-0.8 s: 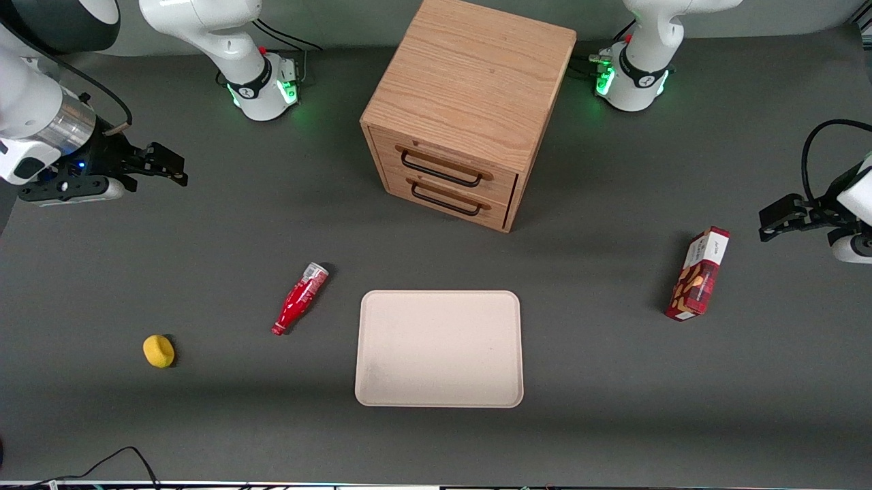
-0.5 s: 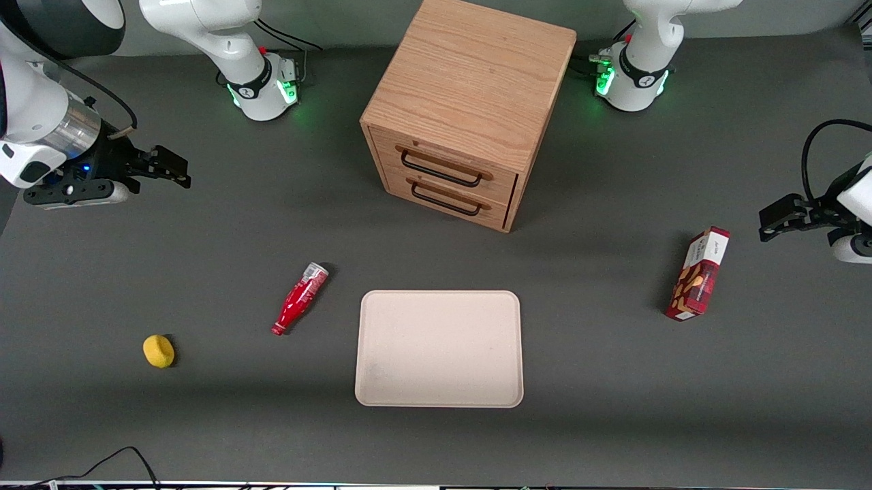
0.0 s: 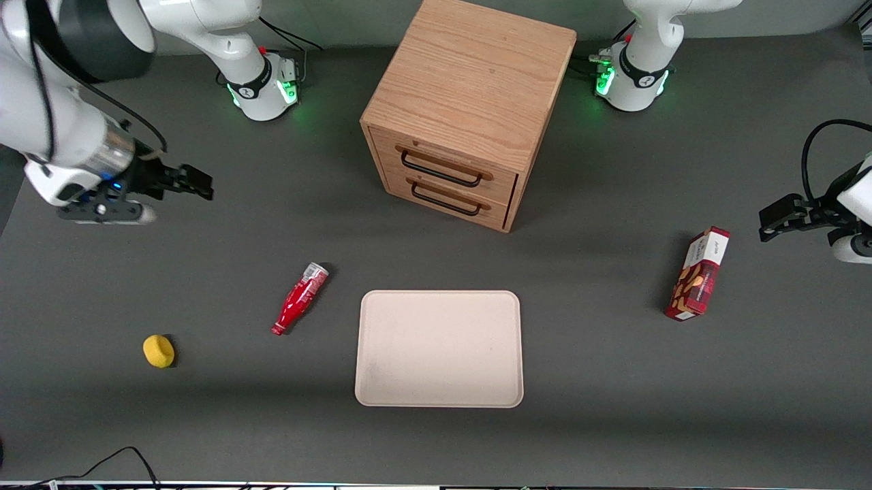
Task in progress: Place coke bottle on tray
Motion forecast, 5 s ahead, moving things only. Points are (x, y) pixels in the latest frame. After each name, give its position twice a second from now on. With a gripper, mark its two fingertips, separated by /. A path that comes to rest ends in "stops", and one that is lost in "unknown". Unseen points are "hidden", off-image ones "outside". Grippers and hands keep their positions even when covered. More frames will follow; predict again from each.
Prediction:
red coke bottle: (301, 298) (301, 298) (301, 298) (301, 298) (299, 298) (296, 298) (244, 254) (192, 207) (185, 192) (244, 234) (307, 300)
gripper: (165, 195)/(210, 196) (248, 252)/(286, 262) (272, 274)/(305, 288) (289, 287)/(319, 302) (291, 290)/(315, 303) (293, 292)/(310, 301) (249, 252)/(271, 261) (166, 196)/(194, 198) (168, 185)/(197, 181) (231, 231)/(258, 224) (303, 304)/(328, 304)

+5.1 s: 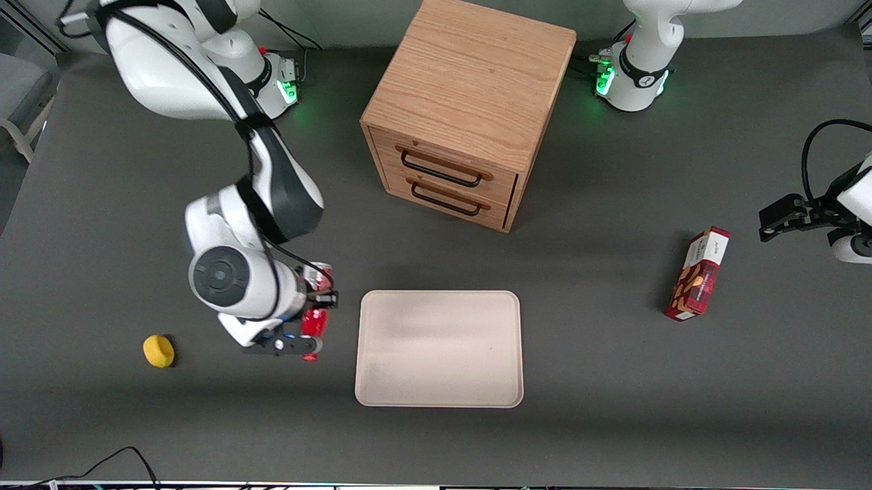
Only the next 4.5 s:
red coke bottle: (315, 309) (367, 333) (372, 347) (375, 348) (378, 348) stops
gripper: (313, 311)/(338, 311) (357, 330)/(380, 330) (361, 344)/(383, 343) (360, 345)/(383, 343) (356, 345)/(393, 341) (356, 345)/(393, 341) (356, 346)/(393, 342) (352, 345)/(390, 342) (307, 312)/(350, 310) (218, 249)/(262, 242)

